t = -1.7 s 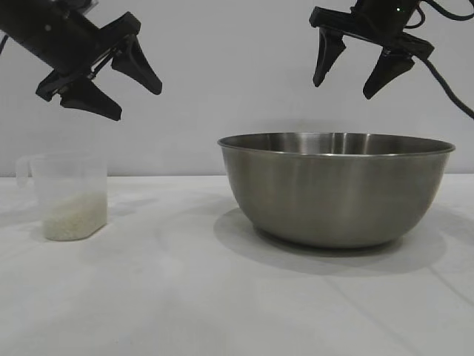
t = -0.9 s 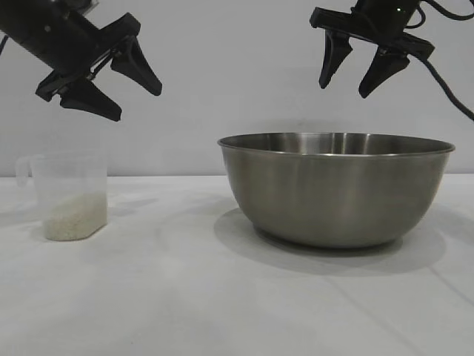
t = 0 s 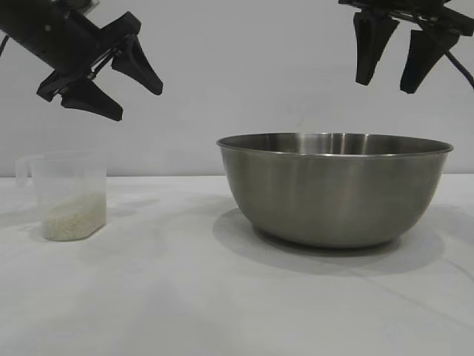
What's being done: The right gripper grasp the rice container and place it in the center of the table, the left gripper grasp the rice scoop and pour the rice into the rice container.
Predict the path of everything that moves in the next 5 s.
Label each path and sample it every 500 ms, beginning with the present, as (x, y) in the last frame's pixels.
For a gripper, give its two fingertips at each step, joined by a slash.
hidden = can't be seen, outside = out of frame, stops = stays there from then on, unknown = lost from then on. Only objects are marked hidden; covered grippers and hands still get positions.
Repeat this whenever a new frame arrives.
stainless steel bowl: (335, 188) (335, 188) (335, 188) (319, 190) (291, 192) (263, 194) (258, 194) stops
right gripper: (363, 84)/(407, 93) (381, 118)/(422, 124) (399, 152)/(436, 155) (392, 168)/(425, 171) (368, 171)/(399, 177) (344, 174)/(372, 183) (350, 143)/(394, 154) (361, 108)/(424, 121) outside outside outside

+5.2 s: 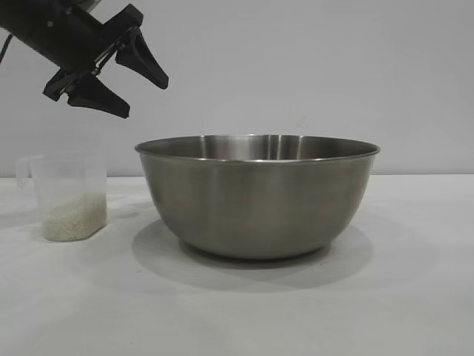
left gripper: (165, 87)/(128, 114) (165, 87)/(128, 114) (166, 86)/(129, 114) (166, 83)/(129, 112) (138, 71)/(99, 97) (78, 50)/(33, 76) outside (3, 7)/(0, 19) (29, 21)/(0, 22) (53, 33)/(5, 27) (35, 53)/(4, 48)

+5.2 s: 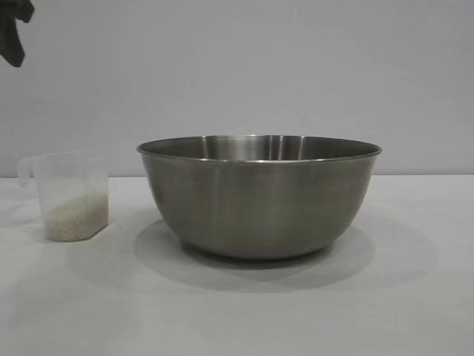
clear plastic measuring cup: (69, 196) (69, 196) (69, 196) (69, 196) (69, 196) (69, 196) (69, 196) (69, 196) (69, 196) (72, 196) (87, 194)
left gripper: (19, 65)/(0, 59) (9, 45)/(0, 44) outside outside outside outside (10, 167)/(0, 167) (18, 169)/(1, 169) (25, 170)/(11, 170) (33, 169)/(26, 169) (52, 166)/(45, 166)

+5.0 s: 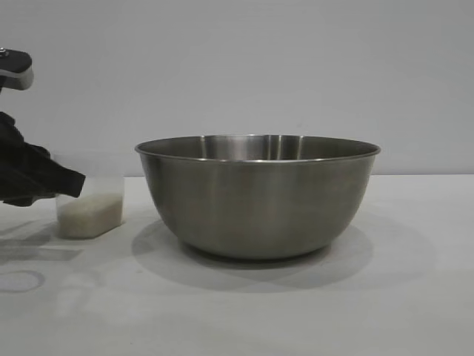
clear plastic measuring cup: (87, 194) (94, 193) (98, 191) (119, 107) (180, 45) (208, 43) (223, 74) (222, 98) (223, 96) (222, 89) (201, 77)
left gripper: (51, 166)/(44, 166) (60, 164)/(54, 164) (65, 155)/(58, 155) (99, 69)/(93, 73) (174, 1)/(167, 10) (213, 0)/(207, 2) (247, 17)/(232, 26) (254, 47)/(244, 58) (258, 48)/(249, 59) (256, 43)/(248, 54) (213, 28)/(207, 38)

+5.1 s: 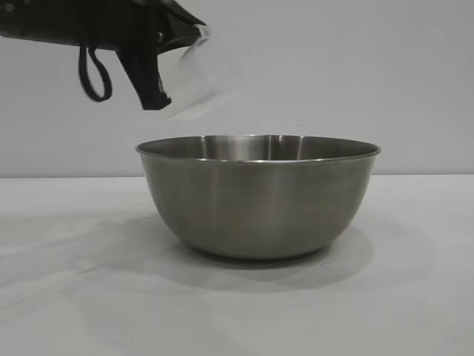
clear plastic measuring cup: (198, 75) (125, 64) (81, 122) (73, 178) (72, 190) stops
left gripper: (206, 26)/(200, 36) (107, 29)/(101, 33) (52, 87)/(46, 89) (39, 145)/(32, 146) (23, 165)/(13, 166) outside outside (30, 85)/(0, 93) outside outside outside

